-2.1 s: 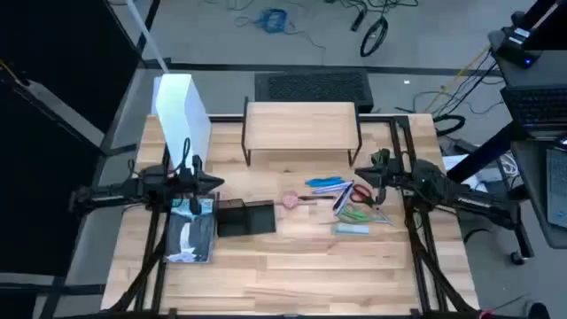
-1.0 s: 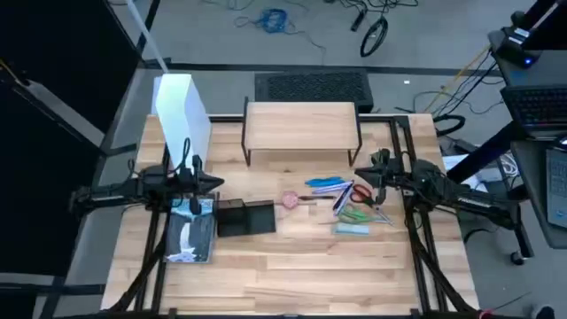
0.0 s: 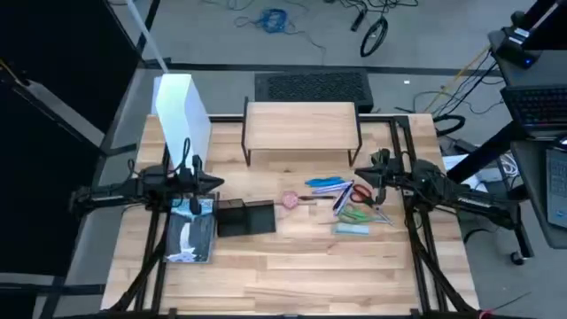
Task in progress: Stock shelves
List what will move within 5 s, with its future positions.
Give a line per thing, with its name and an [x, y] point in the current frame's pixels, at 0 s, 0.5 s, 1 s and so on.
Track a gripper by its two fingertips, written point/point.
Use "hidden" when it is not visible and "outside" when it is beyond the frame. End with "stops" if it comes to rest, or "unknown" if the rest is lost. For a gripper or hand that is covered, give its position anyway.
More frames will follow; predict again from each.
right gripper: [355, 170]/[355, 172] [355, 170]/[355, 172] [355, 170]/[355, 172] [355, 170]/[355, 172] [355, 170]/[355, 172] [355, 170]/[355, 172] [371, 158]/[371, 160] [312, 174]/[312, 175] [307, 180]/[306, 186] [309, 185]/[308, 193] [311, 189]/[311, 199]

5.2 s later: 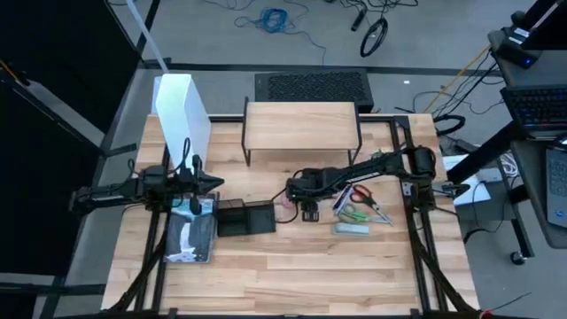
slim black pen: [316, 198] [320, 200] [326, 213] [327, 225] hidden hidden hidden hidden [289, 229] [252, 209] [233, 200]
green-handled scissors: [361, 216] [365, 217] [368, 218] [369, 218] stops
right gripper: [312, 191]/[312, 202] [315, 195]/[315, 201] [317, 194]/[316, 198] [322, 195]/[321, 202] [327, 209]/[332, 217] [327, 217]/[334, 225] [323, 219]/[330, 227] [321, 220]/[324, 224] [290, 219]/[291, 221] [247, 199]/[247, 202] [228, 191]/[228, 194]

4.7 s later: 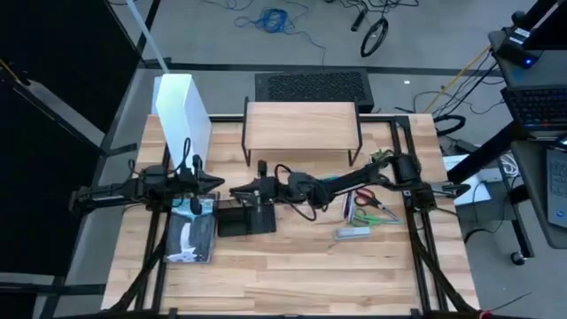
right gripper: [229, 190]/[229, 192] [227, 192]/[227, 195] [231, 196]/[234, 203] [252, 186]/[255, 193] [295, 181]/[296, 190] [328, 189]/[327, 199] [335, 186]/[334, 197] [335, 186]/[334, 195] [343, 193]/[341, 202] [346, 200]/[347, 210] [344, 199]/[345, 209]

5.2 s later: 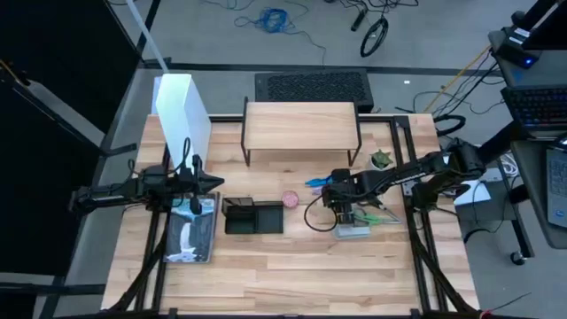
pink pen: hidden hidden hidden hidden hidden [307, 197] [287, 190] [268, 188] [239, 191] [238, 198] [237, 202]
right gripper: [343, 198]/[345, 208] [345, 200]/[346, 207] [346, 202]/[346, 206] [334, 199]/[335, 202] [323, 197]/[323, 199] [307, 190]/[307, 193] [283, 179]/[283, 182] [266, 180]/[266, 183] [237, 184]/[237, 188] [236, 191]/[236, 195] [239, 191]/[242, 200]

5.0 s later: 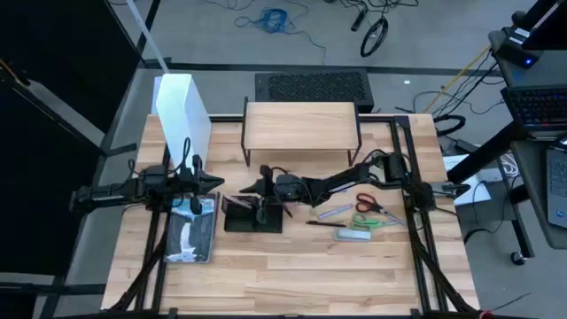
lavender pen: [335, 212] hidden hidden hidden hidden hidden [284, 197] [248, 179] [230, 191] [237, 200] [239, 200]
right gripper: [239, 191]/[242, 200] [284, 198]/[287, 209] [330, 206]/[332, 217] [332, 208]/[334, 215] [315, 202]/[317, 208] [298, 196]/[299, 201] [281, 190]/[282, 193] [246, 171]/[245, 175] [229, 185]/[228, 190] [234, 193]/[234, 199] [241, 190]/[242, 201]

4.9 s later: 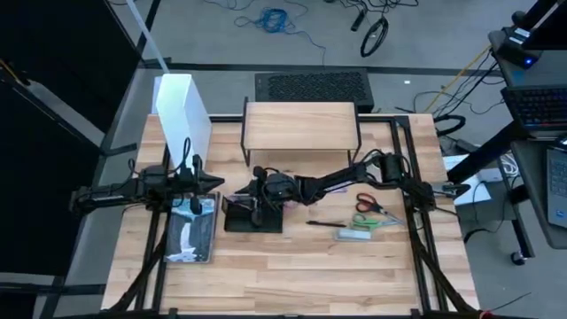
dark pen: [326, 224] [326, 224] [326, 224] [326, 224] [326, 224] [325, 224] [321, 221] [304, 216] [291, 218] [289, 221] hidden
right gripper: [234, 192]/[236, 203] [270, 181]/[270, 195] [317, 185]/[317, 198] [321, 210]/[321, 222] [320, 219]/[319, 228] [318, 221]/[318, 224] [315, 218]/[315, 222] [301, 212]/[302, 215] [291, 213]/[293, 216] [287, 219]/[289, 222] [284, 221]/[286, 223]

